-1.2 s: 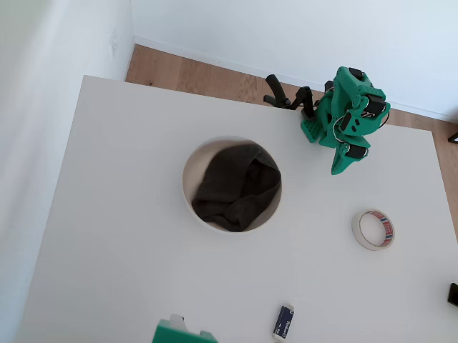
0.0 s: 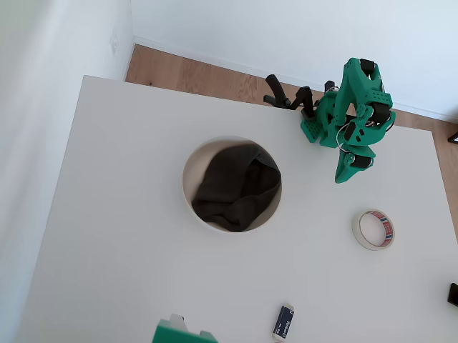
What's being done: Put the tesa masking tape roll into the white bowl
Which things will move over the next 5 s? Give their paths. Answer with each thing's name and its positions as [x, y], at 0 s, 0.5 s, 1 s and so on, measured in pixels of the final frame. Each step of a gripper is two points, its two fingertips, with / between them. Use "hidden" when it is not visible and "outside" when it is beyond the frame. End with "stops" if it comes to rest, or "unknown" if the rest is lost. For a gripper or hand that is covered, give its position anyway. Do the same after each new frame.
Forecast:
tesa masking tape roll: [373, 229] [373, 229] [373, 229] [373, 229] [376, 225] [378, 221] [357, 205] [321, 182] [271, 168] [213, 176] [208, 186]
gripper: [336, 184]/[336, 184] [357, 212]/[359, 218] [368, 212]/[374, 225] [366, 209]/[370, 221] [366, 206]/[369, 217] [372, 202]/[373, 204] [374, 202]/[375, 205] [364, 182]/[365, 183] [257, 159]/[256, 159] [228, 172]/[225, 172] [227, 172]/[227, 172]

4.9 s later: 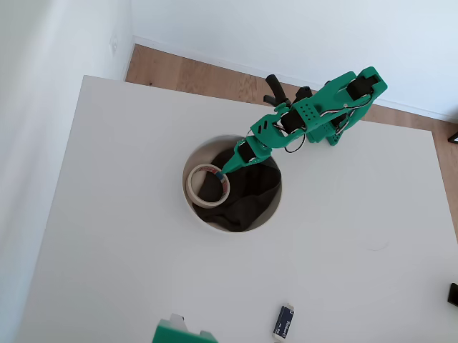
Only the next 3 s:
gripper: [226, 172]/[223, 173] [239, 172]/[239, 172] [355, 179]/[355, 179] [356, 170]/[356, 170] [346, 172]/[346, 172] [338, 173]/[338, 173] [335, 172]/[335, 172]

